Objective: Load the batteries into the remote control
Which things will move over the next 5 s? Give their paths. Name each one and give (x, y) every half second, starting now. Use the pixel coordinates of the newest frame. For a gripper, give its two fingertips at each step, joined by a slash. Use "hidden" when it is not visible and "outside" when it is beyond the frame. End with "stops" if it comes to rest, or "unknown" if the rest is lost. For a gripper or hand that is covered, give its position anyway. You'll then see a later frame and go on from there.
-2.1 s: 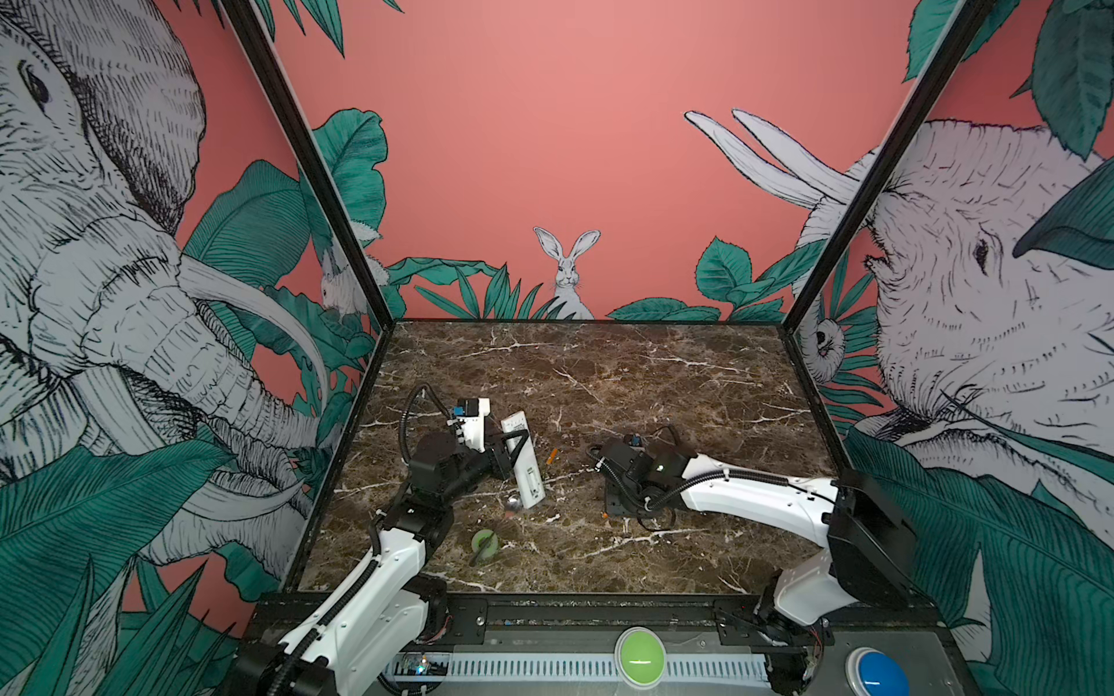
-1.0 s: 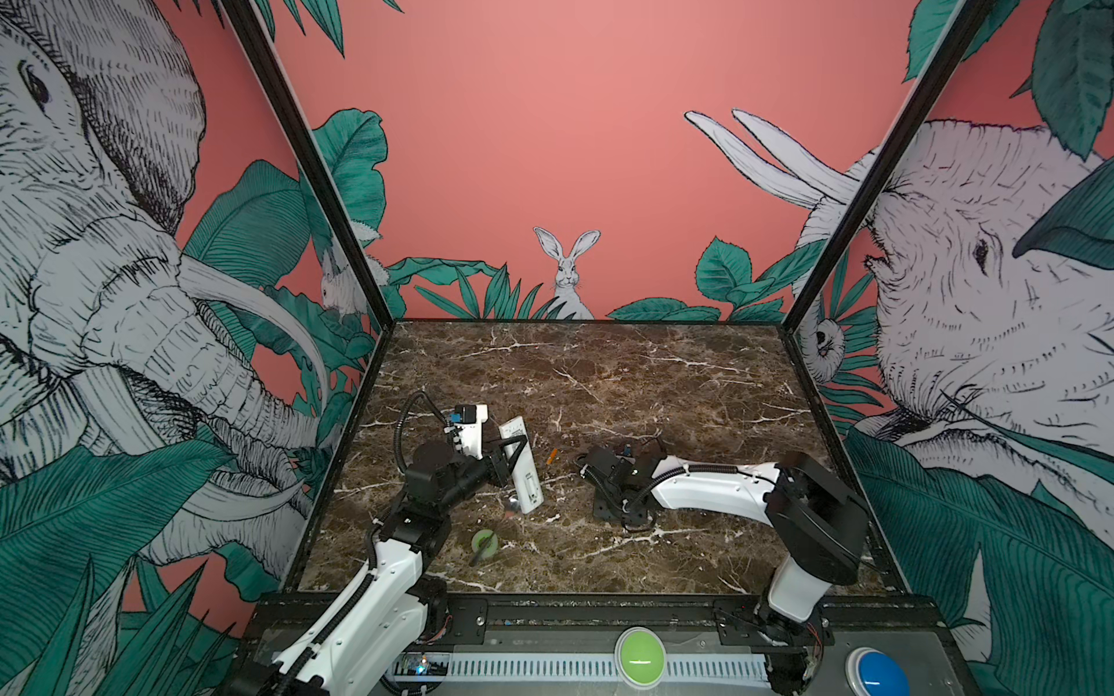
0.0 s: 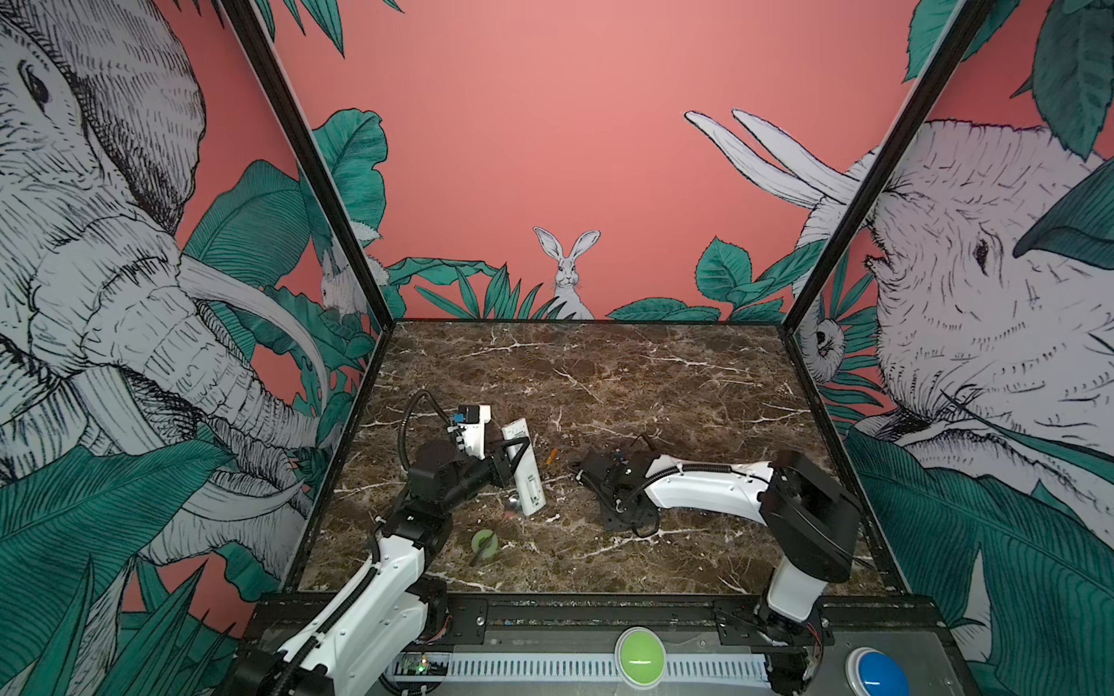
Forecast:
white remote control: (524, 466) (531, 470) (529, 472) (529, 473) (529, 473) (529, 475) (530, 475) (534, 475) (539, 475) (547, 471) (547, 470)
right gripper: (602, 520)/(620, 517) (606, 524)/(620, 515) (606, 525)/(620, 517) (608, 526)/(620, 517) (611, 527)/(620, 520) (614, 528)/(621, 523) (616, 531)/(623, 526) (612, 527)/(619, 522) (600, 517)/(607, 512) (584, 510)/(591, 505) (579, 509)/(586, 504)

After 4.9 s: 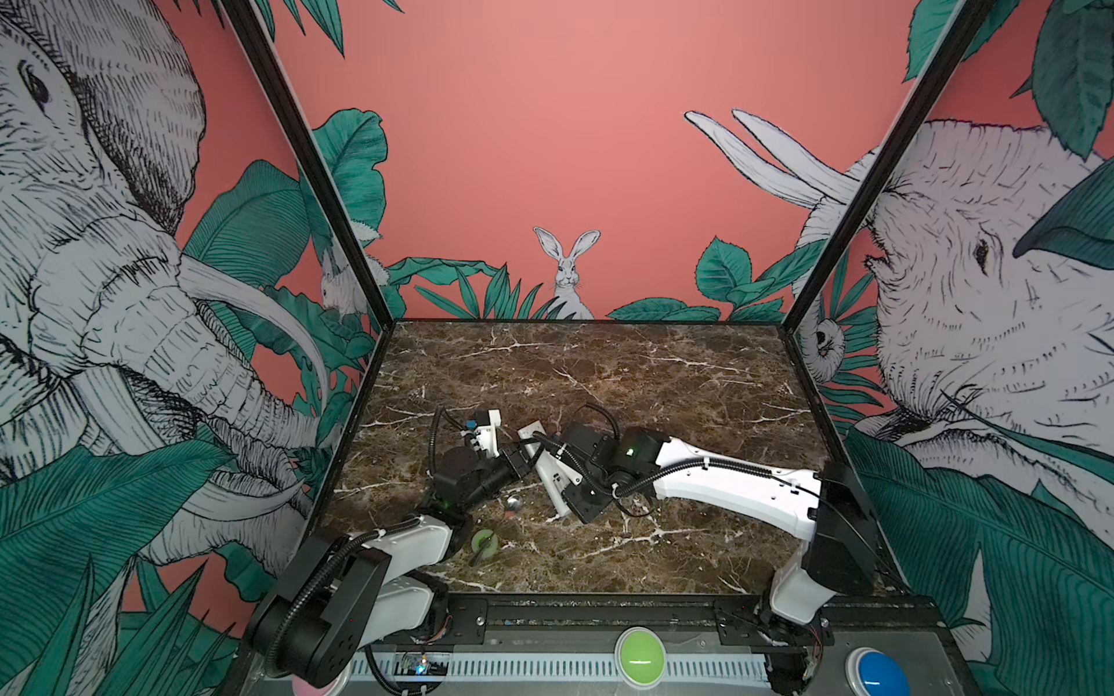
right gripper: (580, 510)/(587, 505) (574, 506)/(581, 501) (571, 503)/(578, 498) (569, 499)/(576, 494) (566, 496)/(573, 491) (564, 494)/(571, 489) (563, 493)/(570, 488) (561, 492)/(570, 486) (569, 492)/(580, 485) (583, 506)/(591, 500) (581, 529)/(585, 522)

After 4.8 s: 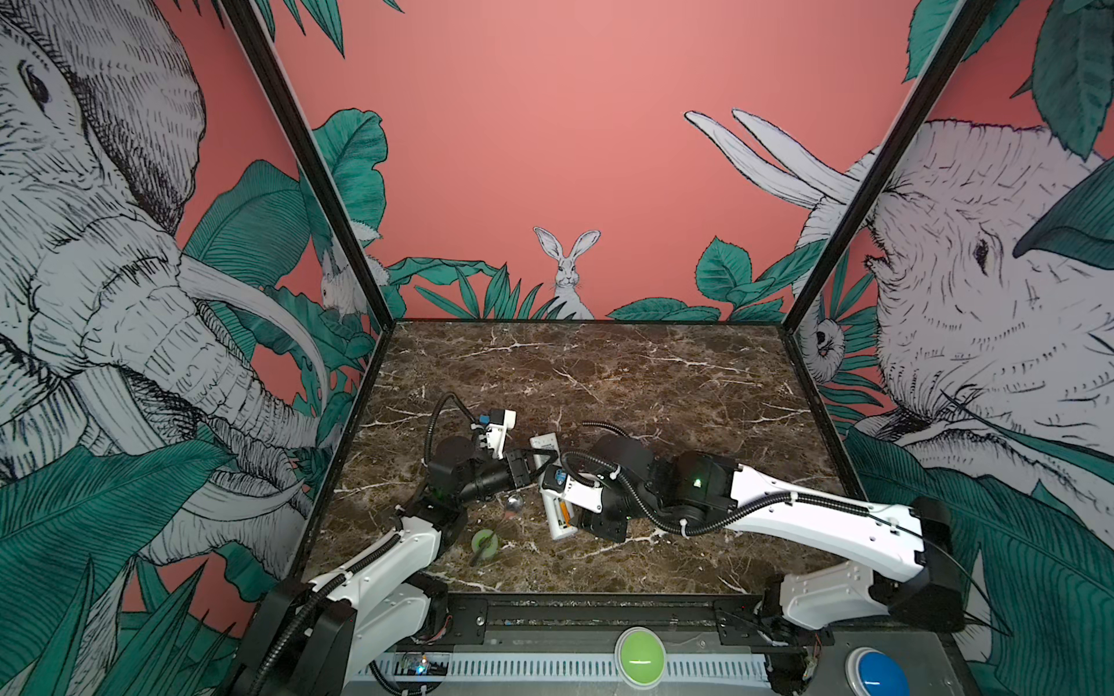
white remote control: (554, 485) (555, 489) (555, 490) (555, 491) (555, 490) (555, 487) (555, 485) (554, 484) (554, 484) (548, 482) (528, 471)
orange battery: (566, 512) hidden hidden hidden hidden hidden hidden hidden hidden hidden (541, 492)
left gripper: (557, 452)/(540, 477) (562, 454)/(541, 477) (562, 456)/(541, 478) (562, 456)/(541, 478) (562, 456)/(541, 478) (560, 454)/(540, 475) (559, 452)/(540, 473) (559, 451)/(538, 472) (559, 451)/(538, 472) (553, 448)/(534, 472) (529, 438)/(513, 464)
right gripper: (581, 524)/(587, 517) (580, 541)/(582, 534) (575, 544)/(577, 537) (571, 545)/(573, 538) (567, 542)/(569, 535) (564, 539)/(565, 532) (562, 536)/(564, 529) (559, 529)/(561, 522) (559, 526)/(560, 519) (564, 526)/(567, 519) (569, 491)/(577, 483)

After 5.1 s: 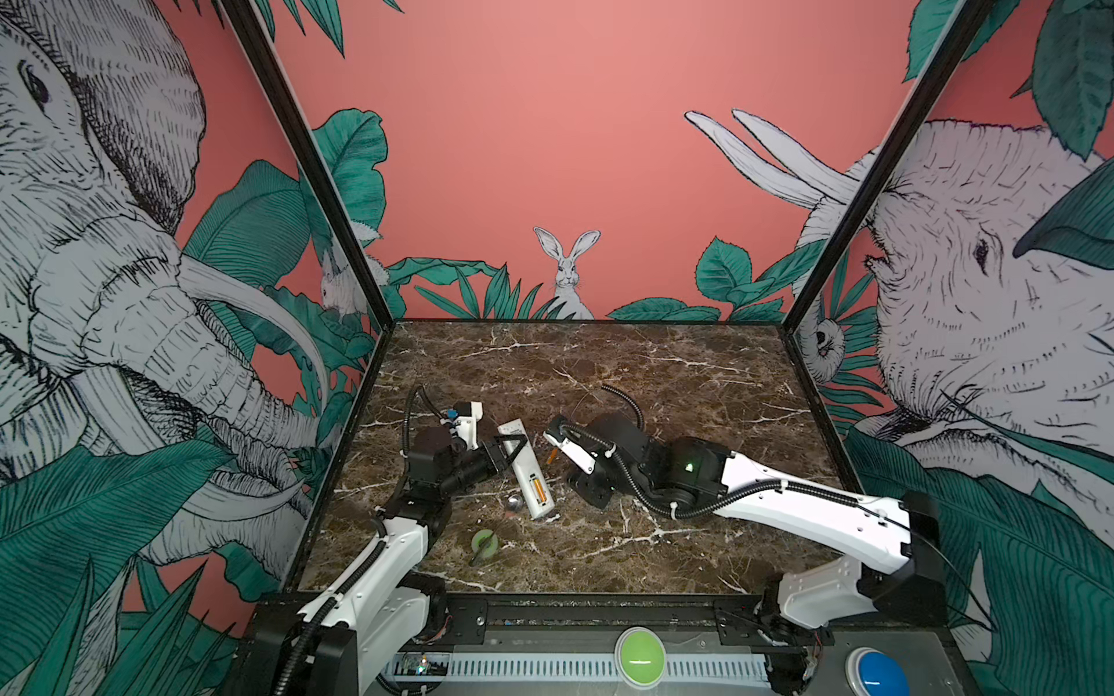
orange battery: (541, 492) (527, 491) (522, 495) (519, 498) (520, 501) (520, 502) (521, 501) (524, 502) stops
orange battery: (552, 456) (552, 456) hidden hidden hidden hidden hidden hidden hidden (616, 517) (616, 517)
left gripper: (526, 437)/(510, 463) (512, 437)/(498, 463) (507, 442)/(495, 470) (505, 446)/(493, 476) (506, 448)/(495, 477) (508, 451)/(496, 478) (509, 451)/(497, 478) (512, 451)/(500, 478) (517, 452)/(503, 478) stops
right gripper: (569, 485)/(578, 477) (567, 463)/(583, 452) (552, 465)/(569, 455) (544, 466)/(560, 455) (545, 464)/(560, 454) (547, 462)/(557, 455) (549, 463)/(556, 458) (553, 473)/(560, 468) (575, 490)/(582, 485) (598, 510)/(607, 504) (604, 517)/(616, 510)

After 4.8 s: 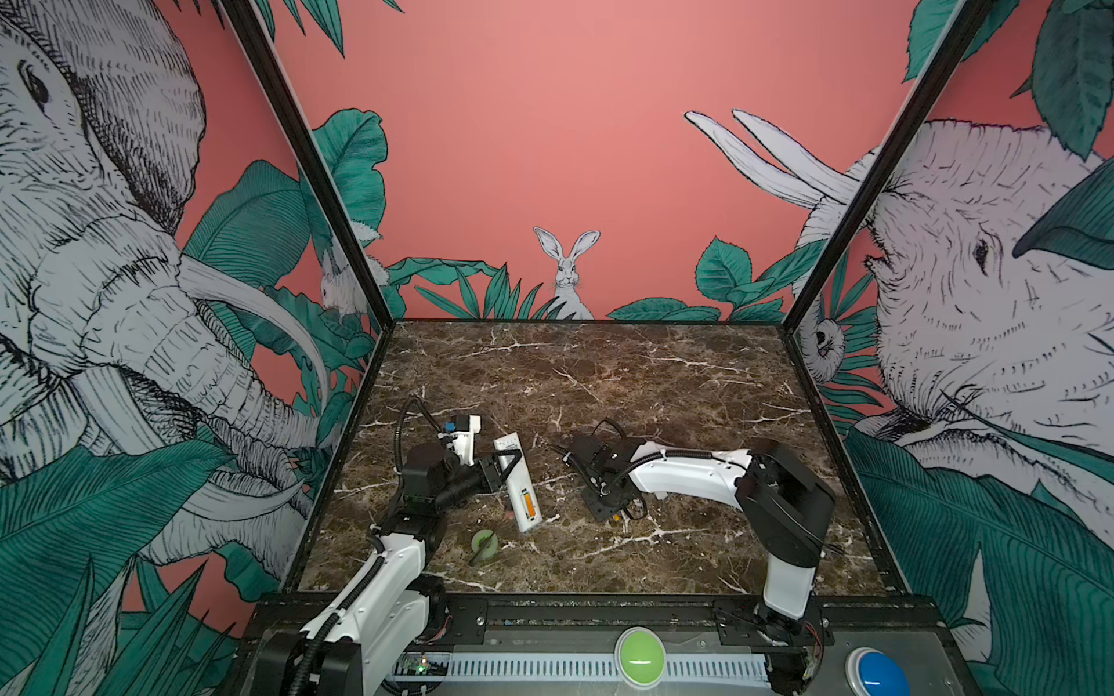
orange battery: (529, 506) (530, 508) (531, 510) (532, 511) (535, 509) (539, 504) (543, 496) stops
orange battery: (616, 517) hidden hidden hidden hidden hidden hidden hidden (545, 482) stops
right gripper: (604, 517)/(616, 510) (605, 517)/(615, 510) (605, 517)/(614, 511) (603, 514)/(610, 508) (598, 507)/(605, 501) (582, 502)/(589, 496) (560, 498)/(567, 492) (551, 491)/(558, 486) (543, 485)/(550, 480) stops

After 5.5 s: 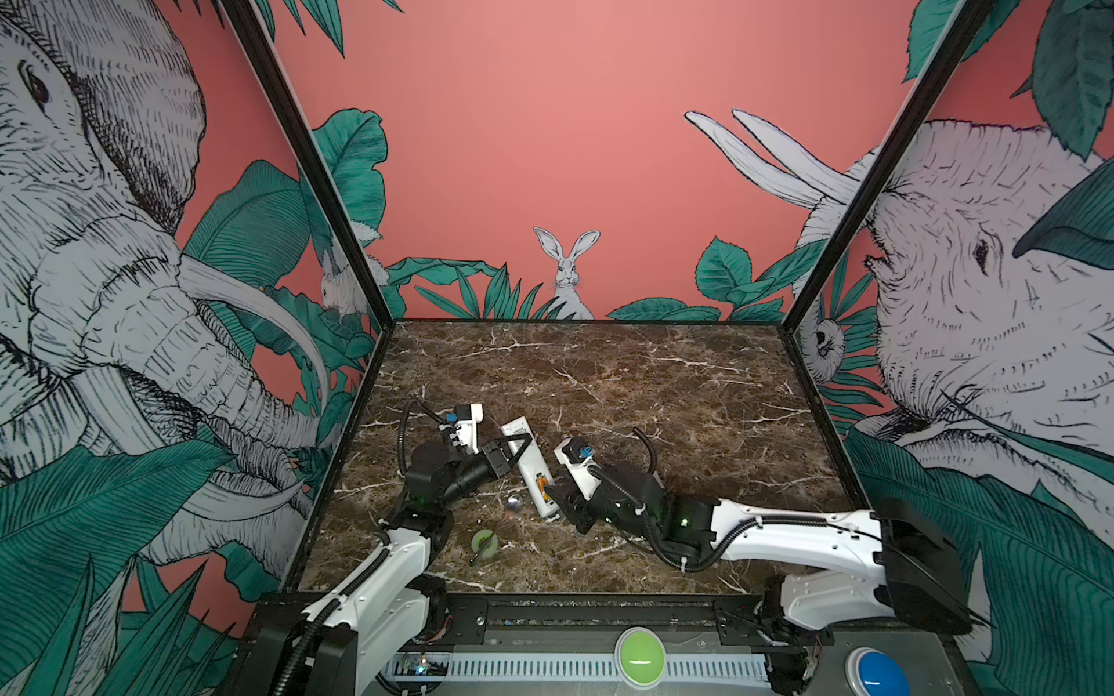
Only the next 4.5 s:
right gripper: (545, 491)/(552, 485) (557, 498)/(562, 492) (555, 510)/(558, 503) (553, 512)/(554, 505) (550, 512)/(551, 505) (547, 511)/(549, 504) (544, 510)/(546, 503) (541, 512)/(543, 505) (553, 505)/(556, 498) (613, 473)/(620, 466)

